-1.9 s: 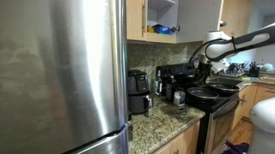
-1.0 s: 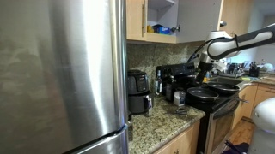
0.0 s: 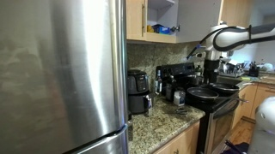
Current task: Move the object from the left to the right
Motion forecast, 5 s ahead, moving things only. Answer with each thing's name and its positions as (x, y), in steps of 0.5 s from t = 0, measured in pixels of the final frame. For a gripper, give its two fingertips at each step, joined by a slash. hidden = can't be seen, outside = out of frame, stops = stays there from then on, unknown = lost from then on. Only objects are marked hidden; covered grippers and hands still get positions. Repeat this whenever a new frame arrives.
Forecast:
gripper: (205, 83)/(209, 88) (213, 82)/(222, 88) (213, 83)/(222, 89) (213, 83)/(222, 89) (201, 94)/(216, 103) (184, 90)/(197, 100) (163, 100)/(174, 110) (148, 99)/(155, 108) (138, 102)/(143, 112) (135, 101)/(137, 111) (133, 97)/(132, 106)

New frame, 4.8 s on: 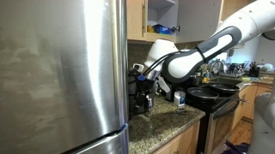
metal grater with black handle: (127, 128) (127, 128) (127, 128) (127, 128) (127, 128) (127, 128) (127, 128) (127, 127) (126, 127) (126, 126) (133, 124)
gripper: (134, 99)/(135, 109) (134, 101)/(132, 110) (139, 104)/(137, 113) (139, 104)/(137, 112) (125, 94)/(122, 102) (122, 98)/(119, 106) (119, 108)/(117, 115) (125, 109)/(125, 116) (127, 109)/(126, 116) (127, 111)/(127, 117) (127, 114)/(127, 118)

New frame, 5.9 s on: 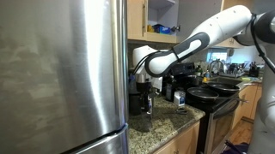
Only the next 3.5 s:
metal grater with black handle: (145, 121) (157, 112) (164, 111) (169, 111) (172, 113) (166, 111) stops
gripper: (145, 106)/(143, 111) (157, 98)/(155, 103) (166, 98)/(161, 100) (170, 99)/(164, 101) (175, 102)/(168, 103) (169, 101)/(162, 101) (174, 104)/(164, 105) (177, 87)/(166, 91)

